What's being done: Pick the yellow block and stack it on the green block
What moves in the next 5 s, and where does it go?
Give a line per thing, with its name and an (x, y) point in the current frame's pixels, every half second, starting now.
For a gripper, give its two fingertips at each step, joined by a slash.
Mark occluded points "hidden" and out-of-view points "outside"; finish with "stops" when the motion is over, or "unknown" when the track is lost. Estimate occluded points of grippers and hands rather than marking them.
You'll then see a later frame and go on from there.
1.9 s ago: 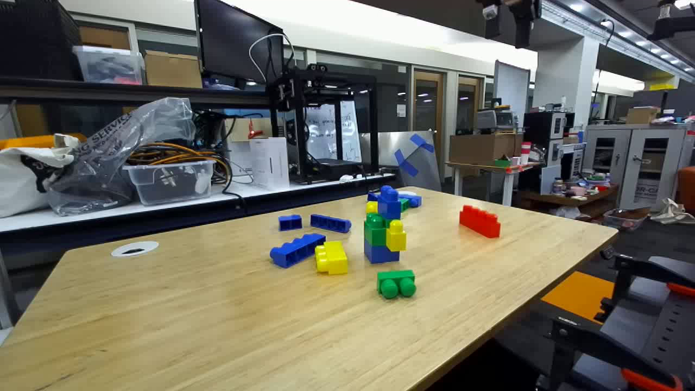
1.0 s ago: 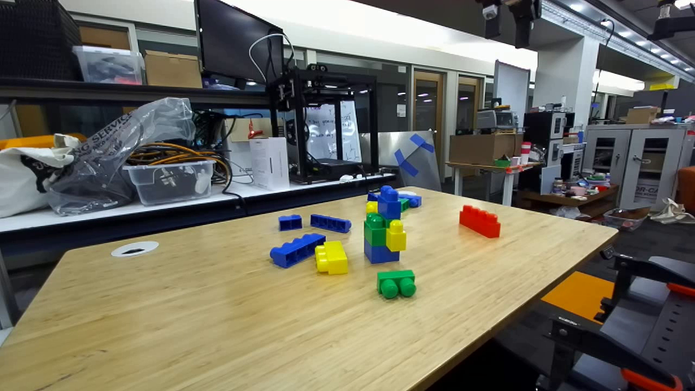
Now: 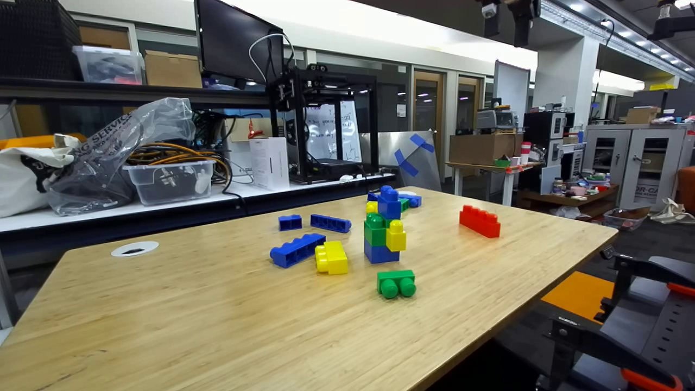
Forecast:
gripper: (519, 45)/(493, 35) (468, 53)/(438, 46) (402, 108)/(368, 104) (356, 142)/(320, 135) (349, 149)/(313, 142) (350, 152)/(314, 145) (355, 177)/(320, 172) (354, 202)/(318, 199) (343, 222)/(306, 219) (342, 226)/(304, 224) (351, 232)/(313, 233)

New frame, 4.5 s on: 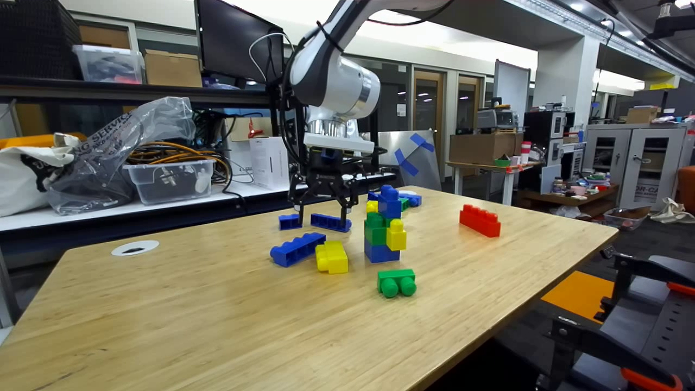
yellow block: (331, 257) (331, 257) (331, 257) (331, 257) (331, 257) (331, 257) (331, 257) (332, 257) (332, 253) (327, 222) (329, 195)
gripper: (342, 226)/(303, 224) (351, 231)/(313, 232) (355, 241)/(316, 243) (355, 243)/(317, 246) (355, 244)/(317, 250) (353, 247)/(315, 251) (347, 248)/(309, 252) (340, 251)/(315, 254) (341, 251)/(316, 254) (330, 214)/(307, 214) (333, 194)/(313, 186)

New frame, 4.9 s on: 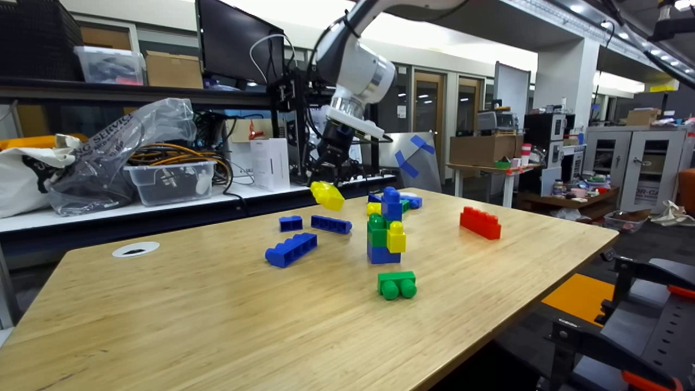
yellow block: (327, 195) (341, 195) (354, 195) (367, 196) (370, 198) (371, 201) (372, 204) stops
gripper: (331, 194)/(310, 187) (352, 195)/(335, 181) (366, 195)/(352, 176) (370, 199)/(359, 178) (374, 199)/(364, 179) (371, 200)/(361, 180) (371, 204)/(366, 184) (371, 205)/(369, 184) (371, 207)/(368, 185) stops

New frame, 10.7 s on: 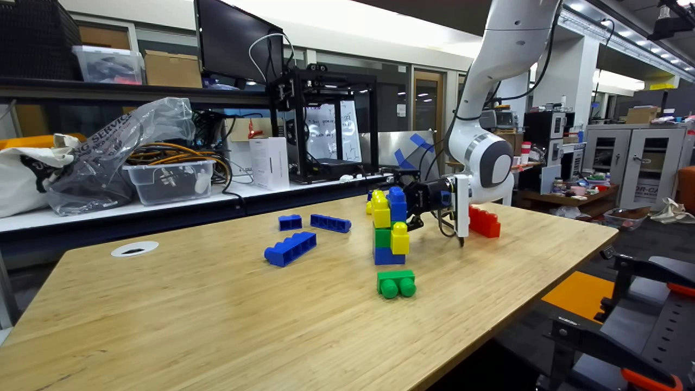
gripper: (383, 226)/(379, 191) (400, 218)/(395, 186) (406, 190)/(396, 162) (393, 155)/(374, 131) (388, 124)/(363, 103) (381, 123)/(351, 110) (387, 150)/(360, 145) (386, 176)/(373, 175) (381, 181)/(380, 181) (381, 191)/(381, 191) (384, 195)/(384, 195)

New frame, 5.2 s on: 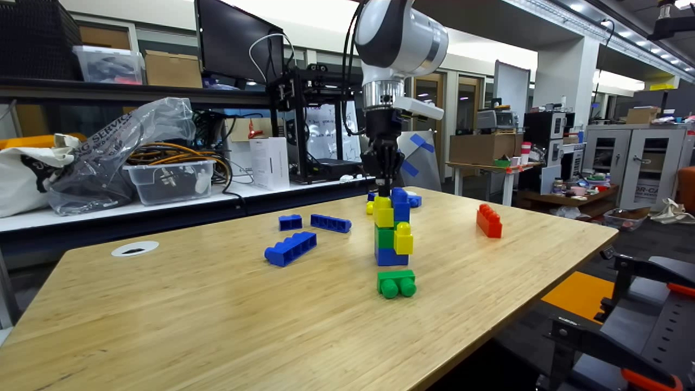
gripper: (384, 196)/(384, 196) (384, 196)/(384, 196) (379, 194)/(379, 194) (388, 185)/(387, 185) (383, 188)/(383, 188) (385, 194)/(385, 194) (386, 199)/(386, 200) (386, 199)/(386, 199) (375, 164)/(375, 164) (392, 157)/(387, 157) (421, 155)/(402, 151)

